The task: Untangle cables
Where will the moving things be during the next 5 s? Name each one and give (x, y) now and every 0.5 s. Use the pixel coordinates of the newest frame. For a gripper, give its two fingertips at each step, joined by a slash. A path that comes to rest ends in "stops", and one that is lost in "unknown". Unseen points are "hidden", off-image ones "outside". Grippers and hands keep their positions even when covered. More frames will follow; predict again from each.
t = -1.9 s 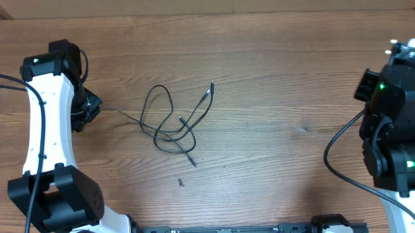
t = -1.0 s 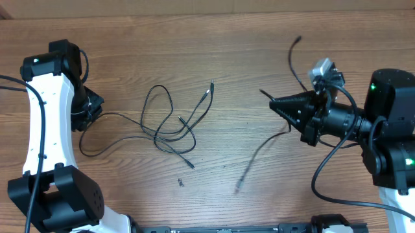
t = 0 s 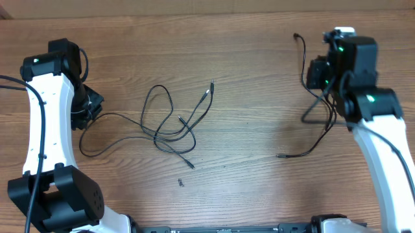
black cable with silver plug: (314, 107) (312, 107) (310, 107) (303, 110) (295, 116) (289, 119) (289, 119) (291, 117) (294, 112) (300, 100) (308, 81)
robot's left gripper: (86, 126)/(92, 119) (86, 124)/(92, 117) (86, 124)/(92, 117) (86, 123)/(92, 117) (88, 122)/(94, 116) (87, 124)/(99, 112) (81, 129)/(105, 104) stops
robot's right gripper: (315, 62)/(315, 62) (301, 66)/(303, 66) (285, 79)/(315, 77) (297, 54)/(332, 52) (285, 91)/(319, 83) (273, 116)/(302, 115) (262, 120)/(287, 130) (259, 116)/(282, 131) (265, 111)/(288, 126) (272, 97)/(296, 111) (285, 77)/(306, 93)

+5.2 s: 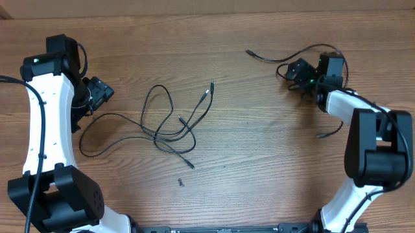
black cable with silver plug: (312, 73) (319, 66) (325, 60) (331, 56) stops
robot's left gripper: (81, 126)/(105, 101) (81, 126)/(106, 101) (81, 126)/(105, 101) (81, 126)/(106, 101) (81, 126)/(106, 101) (81, 126)/(106, 101) (81, 126)/(106, 101) (73, 122)/(99, 98) (47, 128)/(70, 101) stops
robot's right gripper: (292, 67)/(311, 82) (314, 49)/(329, 63) (340, 44)/(357, 60) (333, 62)/(355, 78) (337, 55)/(362, 72) (258, 75)/(286, 77) (207, 110)/(234, 101) (180, 146)/(202, 124) (164, 162)/(180, 133) (158, 151)/(172, 123) (154, 148)/(162, 118)

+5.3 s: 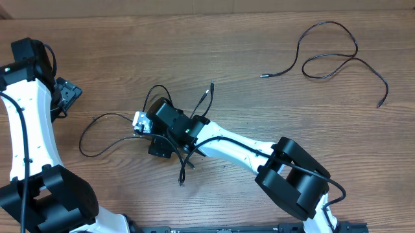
thin black USB cable: (143, 131) (142, 130) (142, 129) (142, 129) (144, 128) (154, 121) (169, 93) (189, 56) (192, 20) hidden hidden
looped black cable: (172, 121) (173, 120) (173, 120) (173, 120) (175, 119) (184, 117) (195, 114) (208, 114) (213, 110) stops
robot's right gripper: (154, 146)/(161, 117) (155, 147)/(162, 118) (161, 132)/(165, 119) (161, 136)/(165, 123) (165, 132)/(165, 132) (182, 127)/(182, 127) (182, 98)/(182, 97) (200, 61)/(201, 61) (216, 40)/(216, 40) (284, 29)/(284, 29) (361, 29)/(361, 29)

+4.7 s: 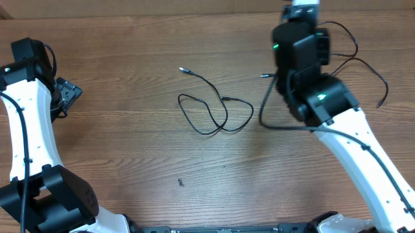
thin black USB cable: hidden hidden (409, 104) (410, 119) (403, 114) (386, 109) (379, 107) stops
robot's right gripper: (315, 29)/(315, 29) (396, 34)/(396, 34) outside outside outside (399, 90)/(404, 93) (390, 86)/(410, 97) (391, 69)/outside (311, 71)/(347, 66) (257, 109)/(279, 83) (222, 132)/(233, 104)

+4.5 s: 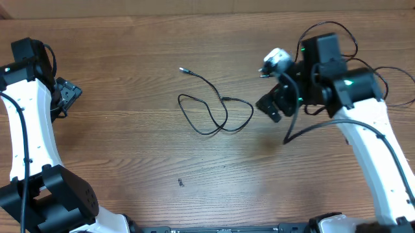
looped black cable: (213, 109) (213, 109) (213, 109) (213, 109) (214, 108) (215, 106) (228, 107) (233, 109) (228, 103) (239, 95) (275, 79)
robot's right gripper: (257, 109)/(279, 83) (222, 132)/(233, 104) (212, 145)/(219, 117) (210, 144)/(214, 117) (213, 143)/(216, 117) (219, 130)/(221, 124) (222, 129)/(222, 129) (222, 122)/(222, 122) (219, 103)/(219, 103) (225, 82)/(225, 82) (283, 61)/(283, 61)

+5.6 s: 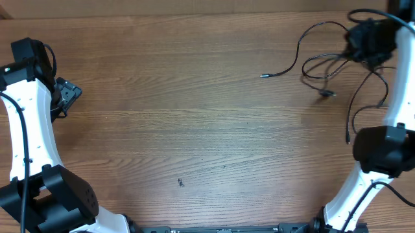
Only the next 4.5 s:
looped black cable: (328, 75) (377, 92) (381, 105) (385, 118) (387, 146) (386, 155) stops
robot's right gripper: (347, 57)/(347, 57) (413, 74)/(413, 74) outside outside outside outside (402, 58)/outside (331, 82)/(372, 88) stops

